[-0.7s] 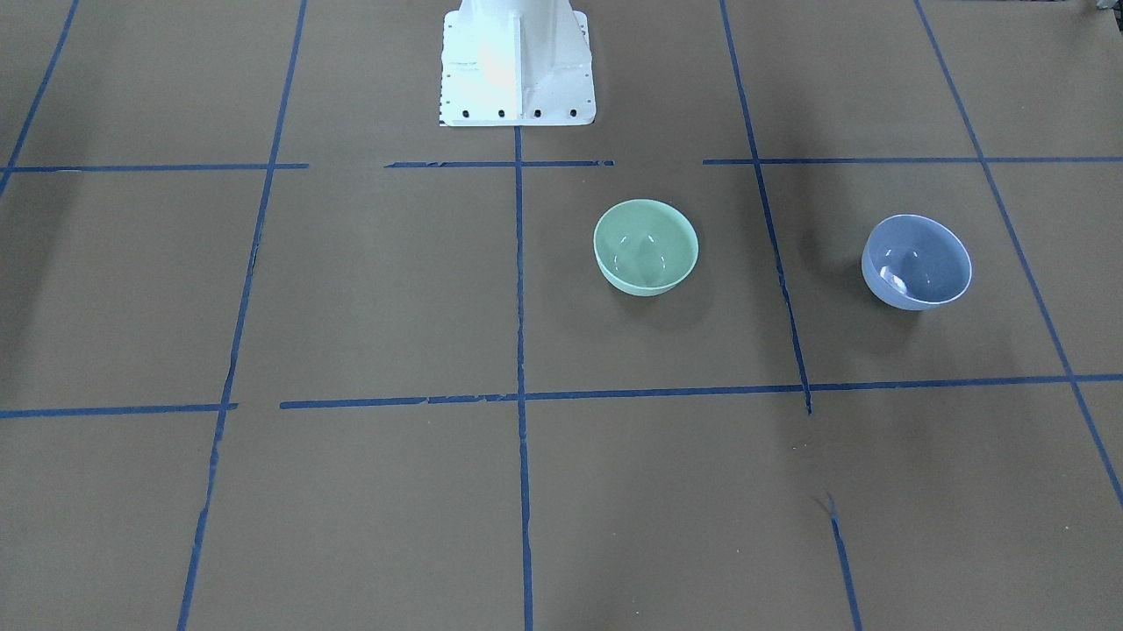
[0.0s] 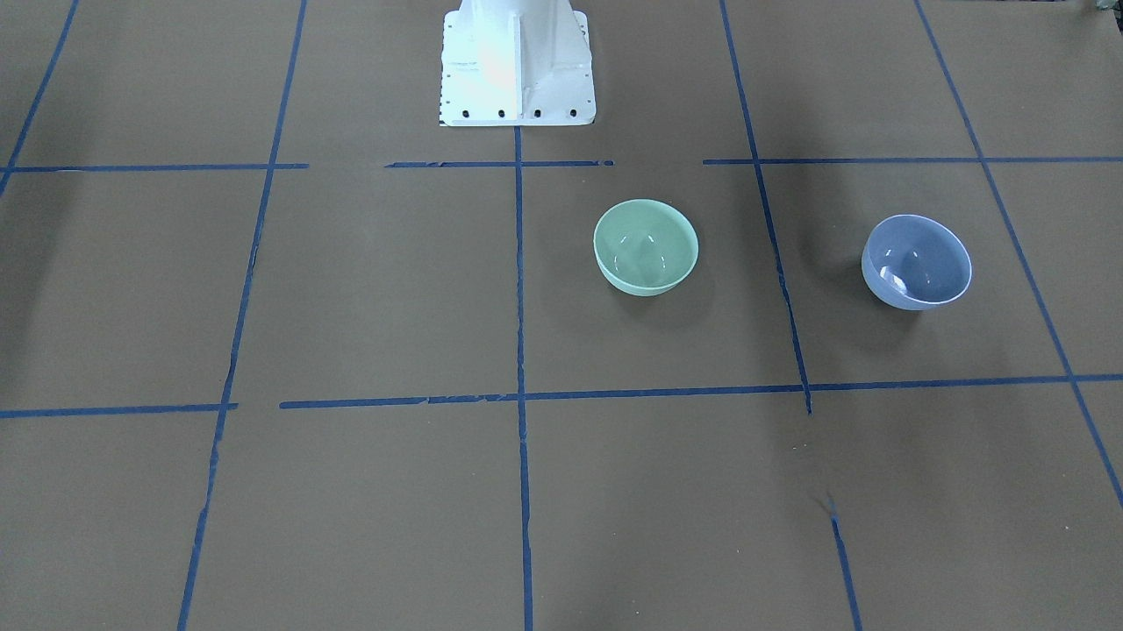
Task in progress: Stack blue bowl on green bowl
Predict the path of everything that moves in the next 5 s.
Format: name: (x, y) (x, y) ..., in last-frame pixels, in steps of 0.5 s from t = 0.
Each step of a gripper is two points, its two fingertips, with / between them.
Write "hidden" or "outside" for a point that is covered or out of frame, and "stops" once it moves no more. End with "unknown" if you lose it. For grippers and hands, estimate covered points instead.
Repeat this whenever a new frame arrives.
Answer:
blue bowl: (916, 263) (916, 263) (916, 263) (916, 263) (916, 263) (908, 253) (897, 240) (886, 226) (814, 223) (732, 221) (649, 219)
robot's left gripper: outside outside (1108, 236)/(1044, 229) (994, 256)/(940, 255) (967, 260)/(932, 259) (970, 252)/(942, 253) (956, 251)/(954, 251) (939, 224)/(936, 224) (824, 194)/(822, 194) (716, 187)/(714, 187) (698, 205)/(696, 206)

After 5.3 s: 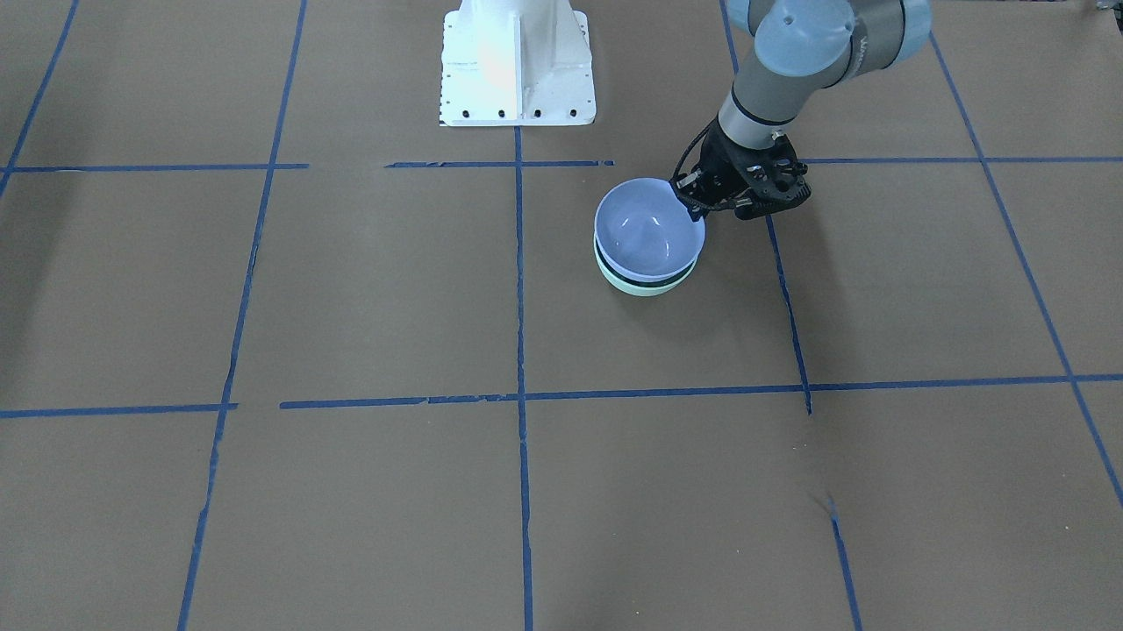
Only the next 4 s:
robot's left gripper: (697, 216)/(695, 217) (697, 224)/(694, 224) (705, 222)/(686, 226) (786, 222)/(729, 227) (999, 234)/(929, 228) outside outside stops

